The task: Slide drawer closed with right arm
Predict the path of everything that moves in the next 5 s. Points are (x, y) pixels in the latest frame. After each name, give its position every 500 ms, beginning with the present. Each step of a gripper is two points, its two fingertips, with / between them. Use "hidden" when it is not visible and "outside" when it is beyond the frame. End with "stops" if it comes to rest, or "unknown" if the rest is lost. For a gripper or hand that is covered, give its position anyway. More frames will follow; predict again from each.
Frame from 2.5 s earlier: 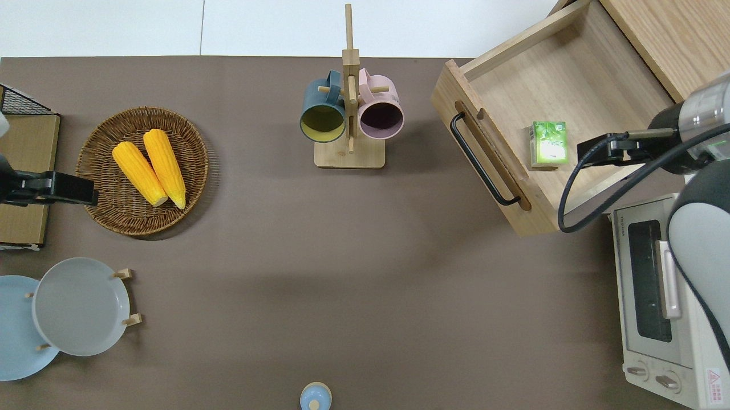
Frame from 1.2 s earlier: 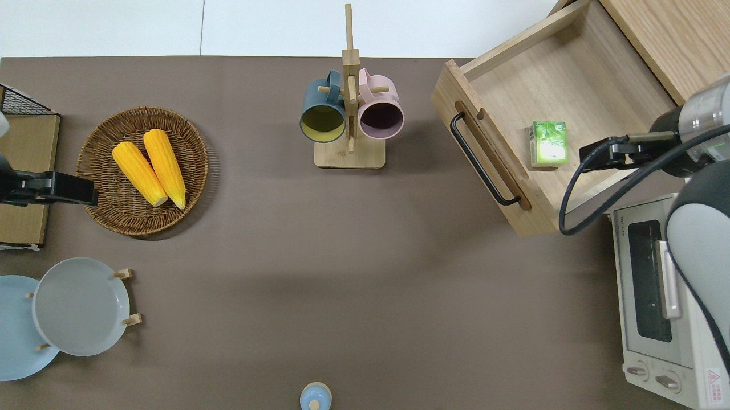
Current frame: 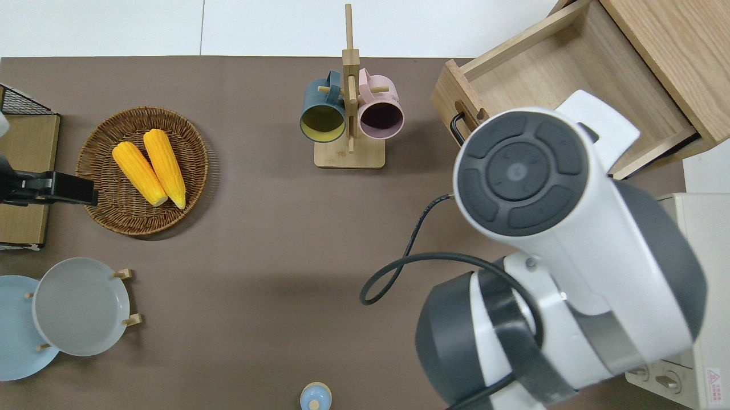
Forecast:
robot's right gripper: (583, 192)/(512, 196) (532, 209)/(470, 209) (498, 219)/(448, 218) (495, 208)/(452, 212) (478, 176)/(450, 193) (476, 162)/(455, 181) (484, 167)/(469, 177) (531, 171)/(506, 180) (574, 171)/(545, 178) (619, 175)/(588, 178) (610, 178)/(603, 178)

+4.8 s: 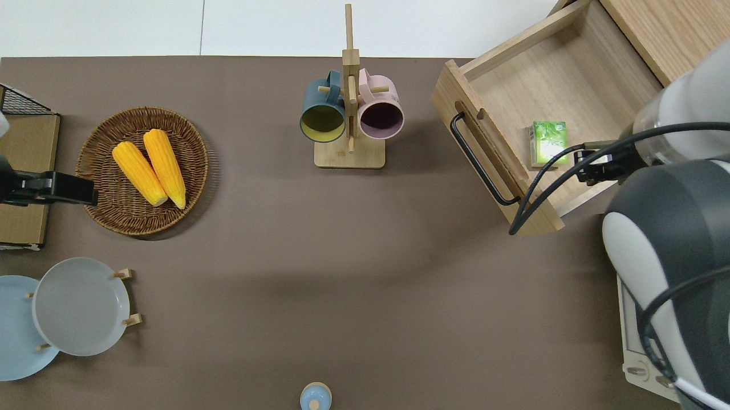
wooden drawer with black handle: (561, 117) (561, 117) (561, 117) (561, 117) (561, 117) (561, 117) (561, 117) (561, 117) (564, 115) (575, 109) (605, 91)
robot's right gripper: (622, 178)/(595, 179) (606, 178)/(605, 178) (588, 173)/(588, 173) (526, 176)/(526, 176) (477, 177)/(477, 177) (453, 179)/(453, 179) (442, 180)/(442, 179) (444, 170)/(444, 170) (452, 154)/(452, 154) (470, 139)/(470, 138) (500, 125)/(500, 125)

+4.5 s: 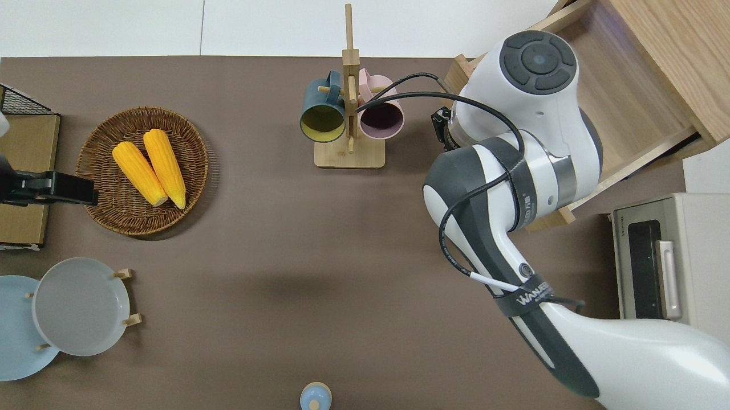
wooden drawer with black handle: (573, 110) (603, 92) (634, 74) (660, 58) (669, 52) (679, 46) (686, 42) stops
robot's right gripper: (469, 139)/(469, 139) (499, 126)/(499, 126) (521, 117)/(521, 117) (543, 104)/(543, 104) (571, 99)/(571, 98) (570, 100)/(570, 99) (567, 100)/(567, 100) (528, 120)/(528, 120) (514, 155)/(514, 155) (580, 176)/(580, 176) (628, 186)/(627, 186)

